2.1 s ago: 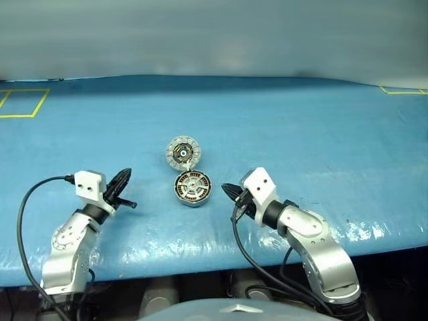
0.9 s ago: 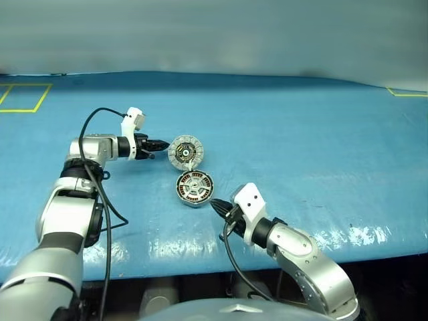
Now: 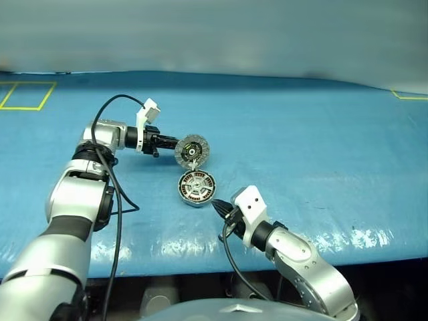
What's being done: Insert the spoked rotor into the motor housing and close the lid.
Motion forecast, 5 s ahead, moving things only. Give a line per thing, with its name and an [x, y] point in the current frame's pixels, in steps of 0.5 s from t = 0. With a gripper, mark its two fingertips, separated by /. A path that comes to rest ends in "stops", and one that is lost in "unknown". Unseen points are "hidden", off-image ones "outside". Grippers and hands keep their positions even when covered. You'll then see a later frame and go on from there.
round silver motor lid: [192, 152] [197, 157] [202, 176] [201, 176] [202, 175] [202, 175] [202, 178] [201, 179] [199, 179] [197, 178] [194, 178]
left gripper: [185, 146]/[185, 143] [193, 154]/[193, 152] [190, 174]/[190, 171] [188, 187]/[188, 185] [188, 185]/[187, 183] [187, 191]/[185, 189] [184, 199]/[182, 198] [185, 199]/[183, 198] [183, 199]/[181, 198] stops
right gripper: [212, 201]/[213, 199] [211, 199]/[213, 197] [210, 197]/[212, 195] [241, 193]/[246, 191] [225, 179]/[236, 162] [208, 177]/[217, 152] [203, 189]/[209, 163] [199, 187]/[206, 165] [196, 187]/[205, 167] [192, 186]/[204, 169] [189, 185]/[202, 170]

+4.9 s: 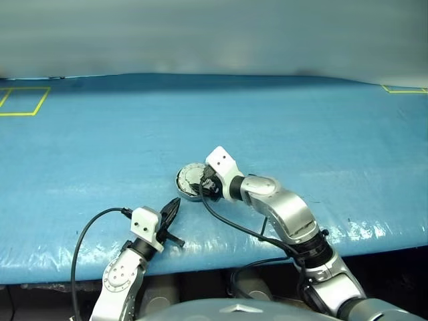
left gripper: [181, 199]/[179, 197] [182, 199]/[180, 197] [184, 201]/[181, 199] [179, 188]/[177, 187] [170, 167]/[168, 166] [171, 157]/[169, 156] [178, 166]/[177, 164] [182, 172]/[181, 170] stops
right gripper: [190, 185]/[203, 171] [187, 182]/[200, 169] [182, 186]/[196, 170] [181, 187]/[195, 171] [181, 187]/[195, 171] [181, 187]/[195, 172] [181, 189]/[200, 173] [193, 184]/[214, 175] [205, 183]/[214, 186] [198, 182]/[203, 192] [196, 182]/[201, 191]

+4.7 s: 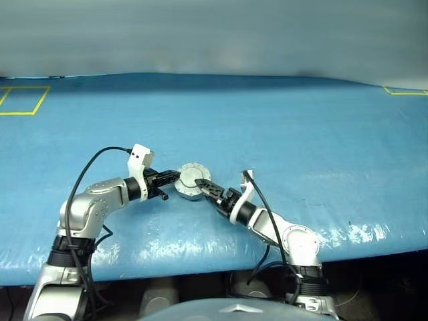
round silver motor lid: [193, 179] [190, 178] [191, 175] [187, 163] [175, 154] [169, 159] [169, 157] [168, 142] [169, 120] [163, 126] [158, 133]
motor housing with spoked rotor: [193, 183] [191, 181] [191, 178] [187, 167] [176, 158] [170, 162] [170, 160] [169, 145] [170, 124] [163, 130] [158, 137]
left gripper: [181, 174]/[179, 172] [179, 174]/[178, 172] [171, 168]/[170, 169] [162, 161]/[163, 169] [164, 157]/[169, 174] [170, 156]/[174, 173] [171, 153]/[173, 168] [172, 138]/[172, 151] [174, 117]/[174, 128] [171, 125]/[169, 134] [165, 179]/[146, 181]
right gripper: [195, 180]/[201, 191] [196, 183]/[200, 191] [197, 181]/[201, 189] [194, 170]/[198, 179] [185, 162]/[188, 170] [179, 167]/[183, 176] [182, 172]/[186, 181] [190, 180]/[201, 181] [201, 188]/[224, 174] [199, 191]/[222, 177] [195, 198]/[216, 182]

